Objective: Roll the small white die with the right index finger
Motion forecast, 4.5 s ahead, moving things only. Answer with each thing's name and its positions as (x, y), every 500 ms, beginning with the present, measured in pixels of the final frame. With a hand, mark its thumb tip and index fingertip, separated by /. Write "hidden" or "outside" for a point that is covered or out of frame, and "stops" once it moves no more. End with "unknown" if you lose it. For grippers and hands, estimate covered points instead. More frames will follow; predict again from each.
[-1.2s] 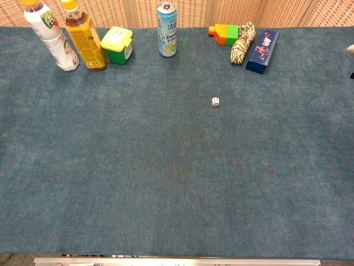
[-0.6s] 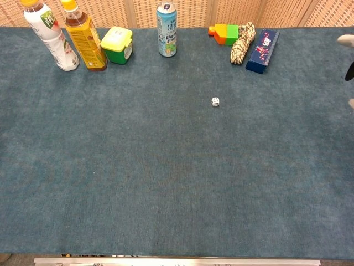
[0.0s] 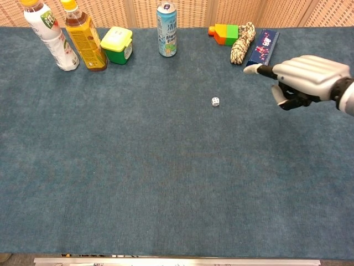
small white die: (215, 102) (215, 102) (215, 102) (218, 102) (223, 103) (223, 103) (224, 105) (226, 113) (228, 117) (228, 117)
white robot hand: (273, 88)/(244, 71) (234, 101)/(211, 91) (224, 109)/(205, 100) (234, 108)/(214, 99) (248, 104)/(228, 94) (245, 104)/(225, 95) (242, 109)/(222, 99) (245, 118)/(223, 107) (259, 112)/(234, 99) (311, 90)/(290, 60)

